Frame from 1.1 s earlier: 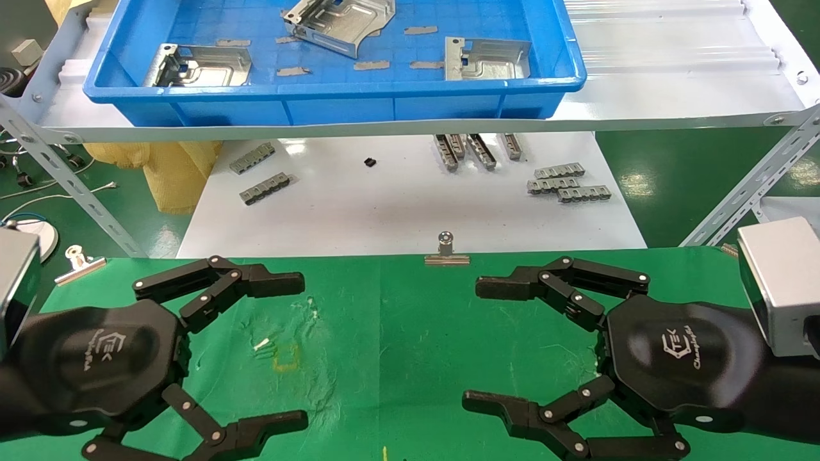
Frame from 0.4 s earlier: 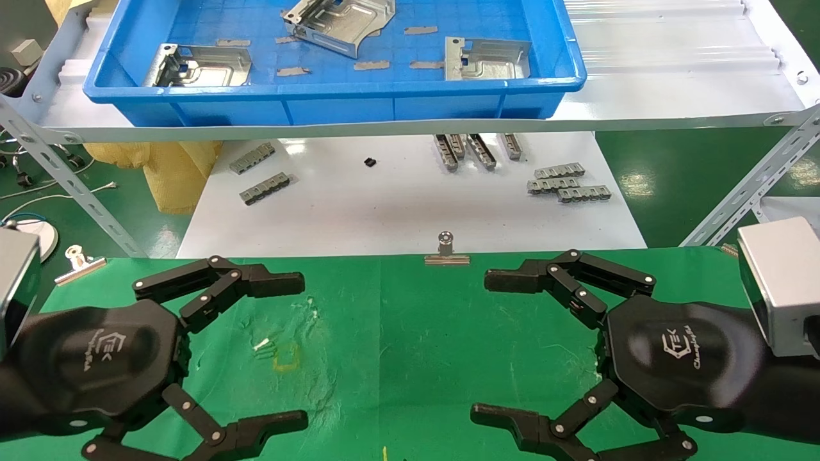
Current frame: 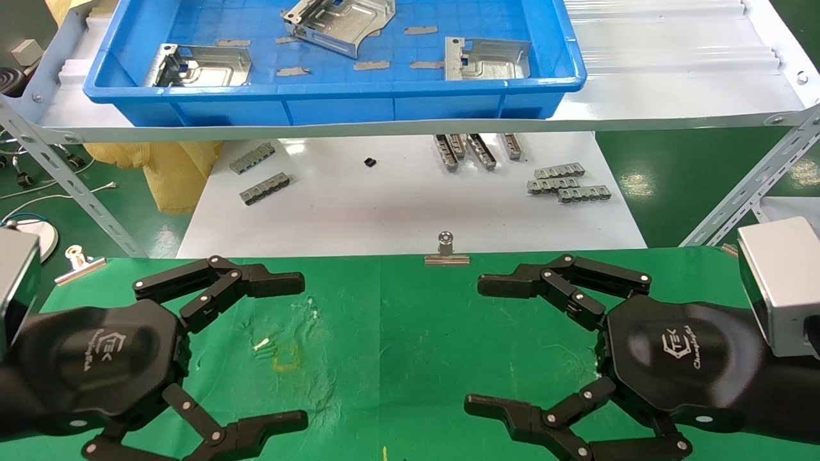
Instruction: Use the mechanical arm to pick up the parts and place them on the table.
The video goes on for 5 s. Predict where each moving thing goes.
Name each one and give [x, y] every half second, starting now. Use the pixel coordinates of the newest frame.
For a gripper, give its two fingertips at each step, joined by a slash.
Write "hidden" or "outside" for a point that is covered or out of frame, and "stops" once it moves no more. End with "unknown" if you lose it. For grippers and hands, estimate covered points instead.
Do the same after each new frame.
stamped metal bracket: [341, 19] [341, 19] [341, 19] [341, 19] [341, 19] [341, 19] [341, 19] [342, 19] [343, 19] [347, 13] [354, 4]
robot's left gripper: [308, 395]/[303, 285] [308, 395]/[303, 285] [308, 395]/[303, 285] [316, 362]/[308, 257] [341, 81]/[306, 24] outside outside [333, 3]/outside [328, 5]/outside outside outside
robot's right gripper: [521, 388]/[521, 295] [510, 367]/[511, 310] [504, 345]/[505, 327] [504, 338]/[504, 333] [504, 338]/[504, 333] [504, 338]/[504, 333] [504, 338]/[504, 333] [505, 346]/[505, 326] [510, 368]/[511, 308] [522, 390]/[522, 294] [527, 396]/[526, 291]

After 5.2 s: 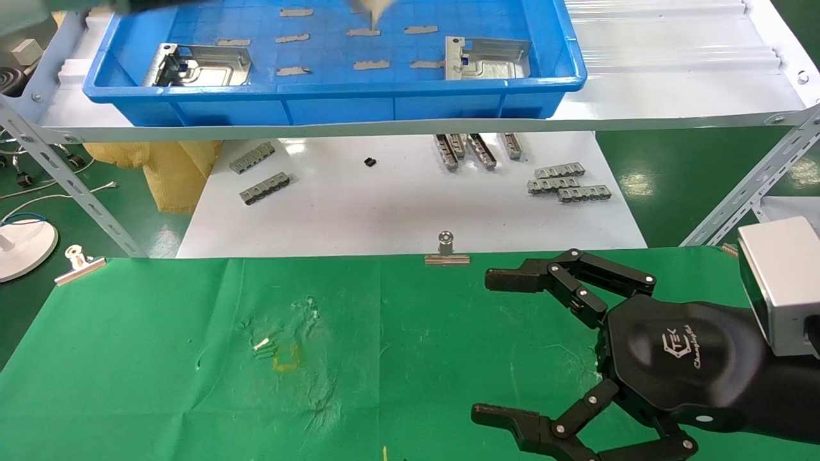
stamped metal bracket: [356, 0] [366, 87] [301, 234] [291, 305] [286, 347] stops
robot's left gripper: outside [343, 60]/[339, 48] [306, 218]/[305, 208] [293, 307]/[294, 298] [290, 312]/[290, 302] [296, 286]/[292, 266] [292, 280]/[280, 241] [300, 283]/[283, 230] [304, 287]/[286, 226] [305, 311]/[290, 236] [307, 381]/[301, 276]

